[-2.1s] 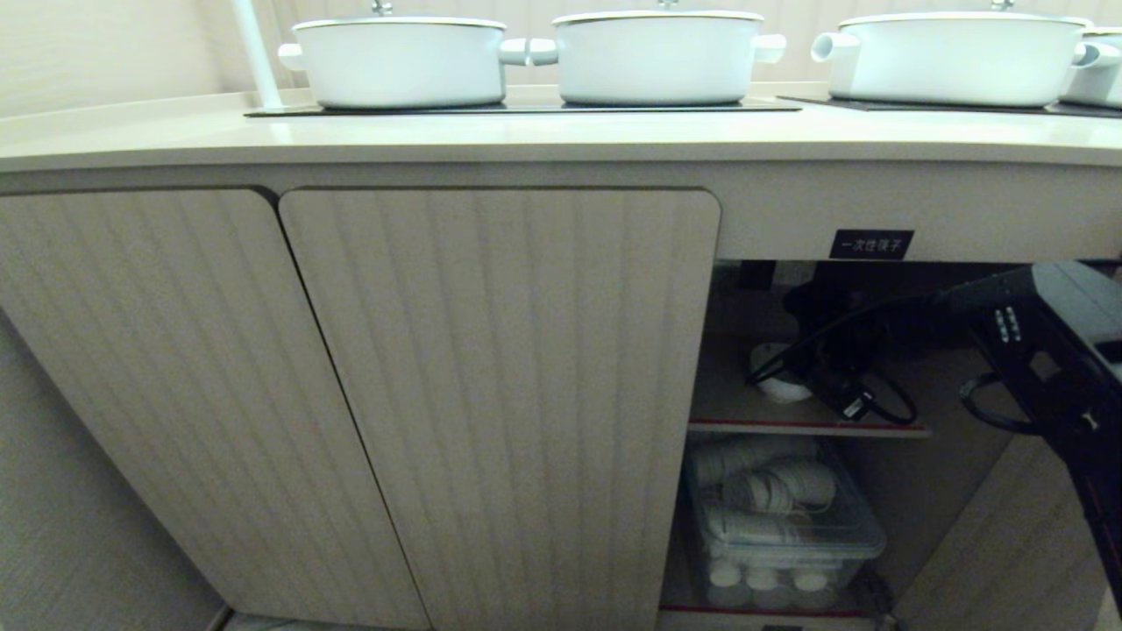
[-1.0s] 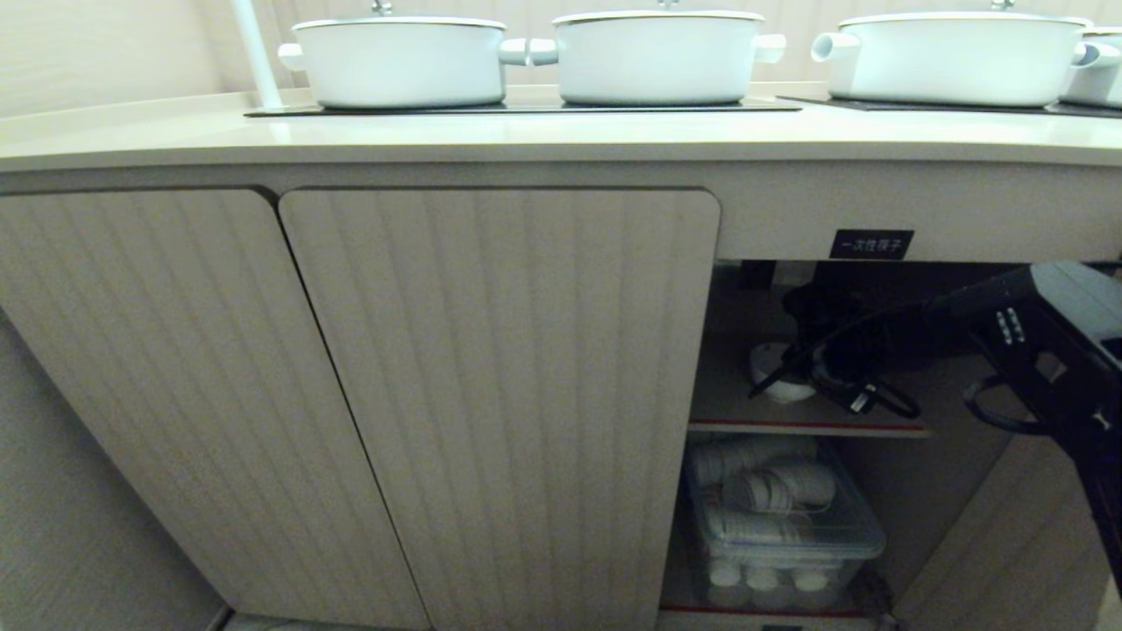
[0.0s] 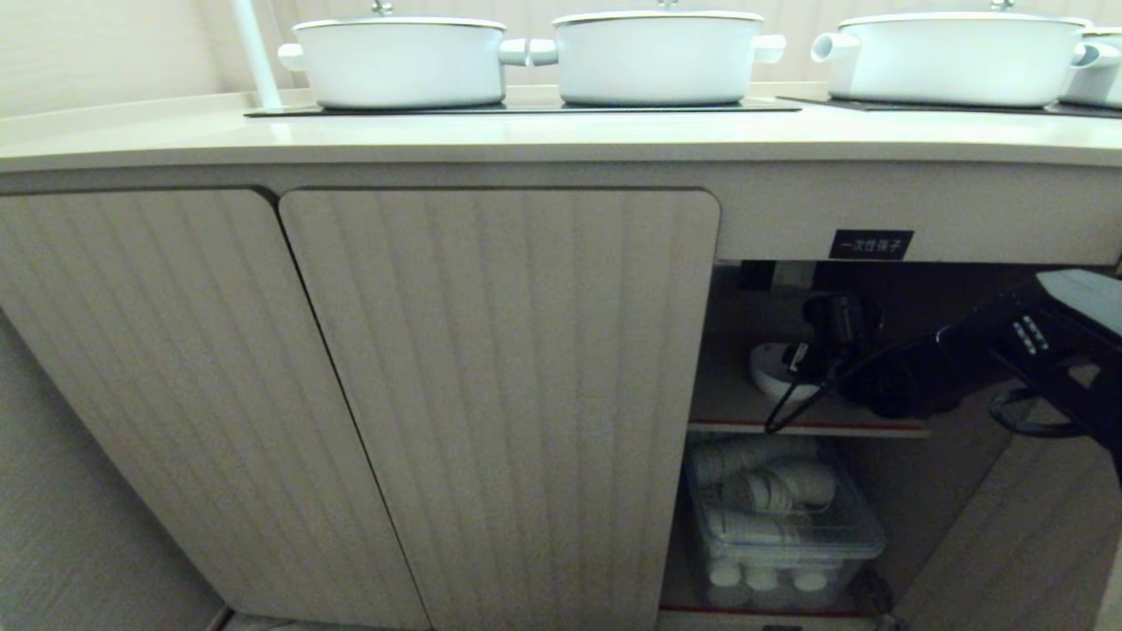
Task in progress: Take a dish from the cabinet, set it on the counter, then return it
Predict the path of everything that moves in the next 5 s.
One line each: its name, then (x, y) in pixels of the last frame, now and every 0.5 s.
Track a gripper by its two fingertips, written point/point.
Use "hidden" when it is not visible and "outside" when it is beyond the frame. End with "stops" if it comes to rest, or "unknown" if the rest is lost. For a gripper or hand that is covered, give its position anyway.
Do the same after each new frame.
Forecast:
robot's right gripper: (793, 357)/(863, 381) (798, 353)/(870, 372) (803, 361)/(875, 374) (842, 373)/(844, 373) (855, 381)/(858, 382) (870, 395)/(874, 396) (896, 417)/(900, 418) (936, 457)/(940, 458) (972, 513)/(976, 513) (997, 543)/(1001, 543) (1045, 608)/(1050, 608)

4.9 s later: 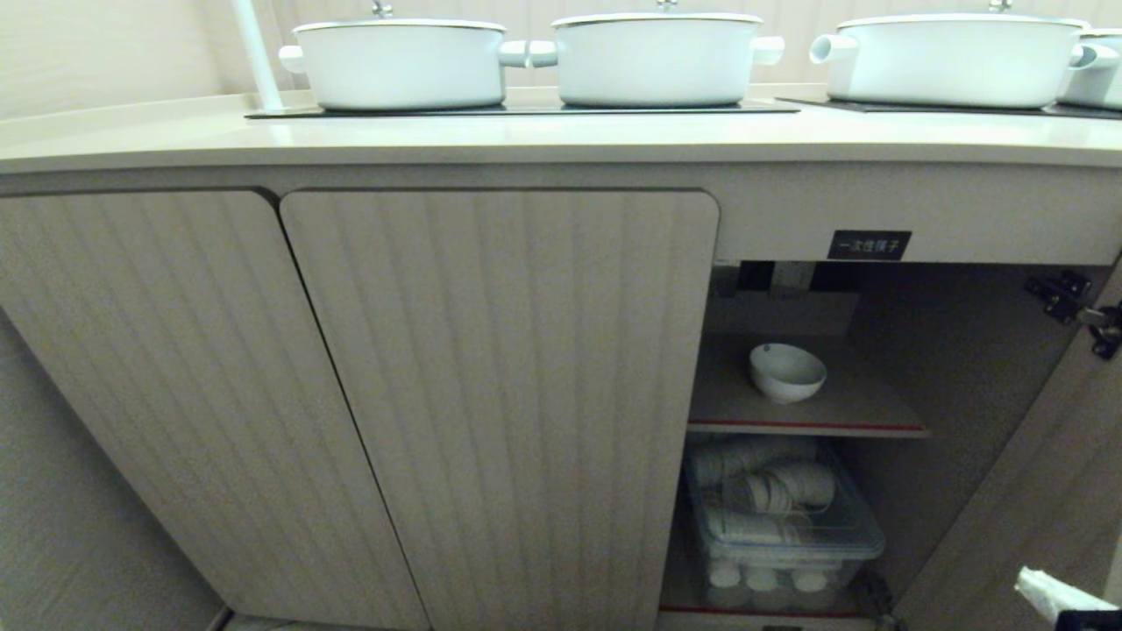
robot's right gripper: (1031, 589)/(1035, 589) outside outside outside outside stops

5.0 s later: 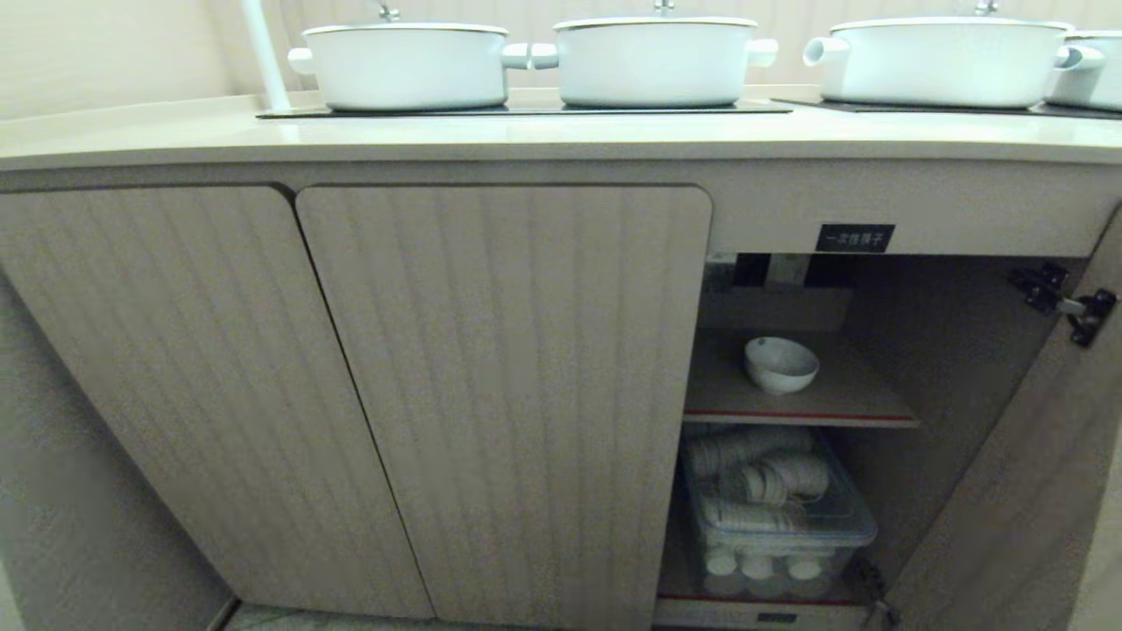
beige ribbed cabinet door: (1057, 500) (1043, 469) (1027, 450) (1013, 438) (1013, 438) (1013, 438) (1013, 438) (1013, 438) (997, 434) (958, 426) (922, 419)

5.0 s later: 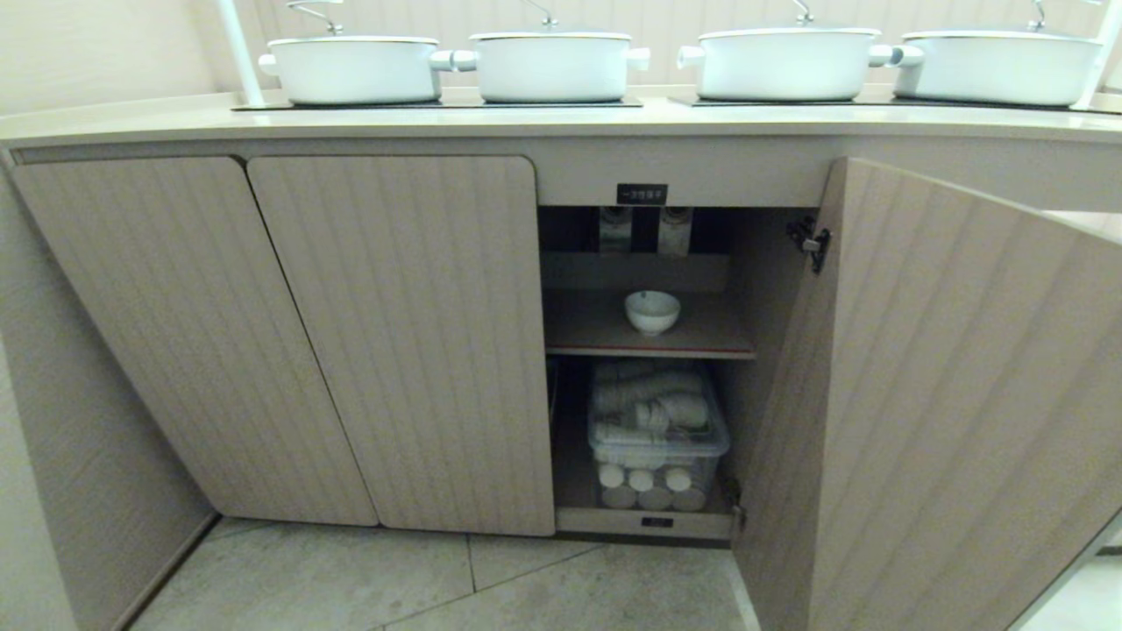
beige ribbed cabinet door: (922, 419) (922, 419) (922, 419) (922, 419) (922, 419) (922, 419) (922, 419) (922, 419) (922, 419) (918, 415) (905, 404)

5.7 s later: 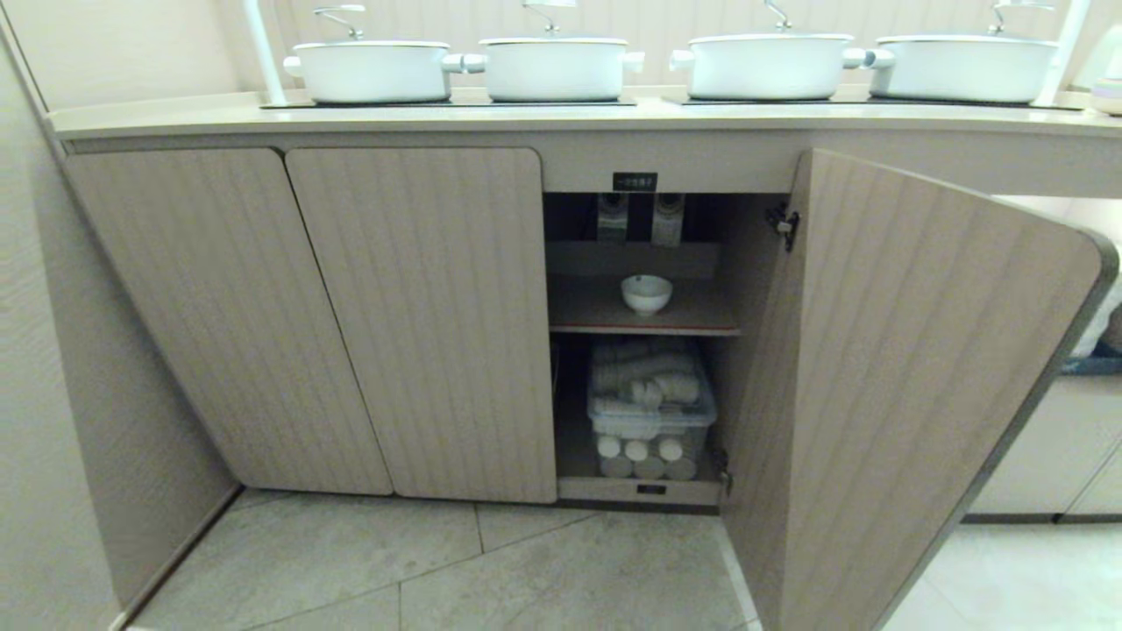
robot's right gripper: outside outside outside outside outside outside outside outside outside (1102, 328)/(1106, 329) (1095, 327)/(1099, 328)

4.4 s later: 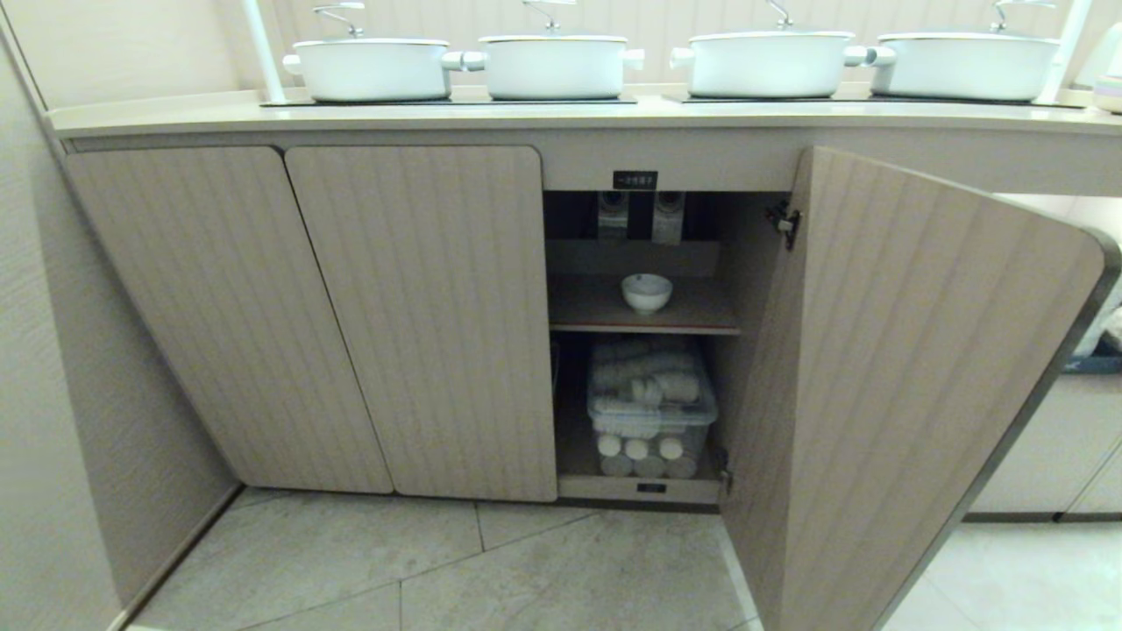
beige ribbed cabinet door: (887, 389) (887, 389) (887, 389) (874, 387) (859, 384) (845, 382) (832, 379) (804, 374) (768, 368) (741, 366) (713, 365)
robot's right gripper: (1107, 327)/(1111, 328) (1097, 328)/(1101, 329) (1067, 327)/(1071, 328) (1021, 324)/(1024, 325) (983, 326)/(986, 327) (937, 313)/(940, 314) (908, 298)/(910, 299) (854, 285)/(857, 286) (803, 268)/(805, 269) (773, 273)/(776, 274) (747, 260)/(749, 261)

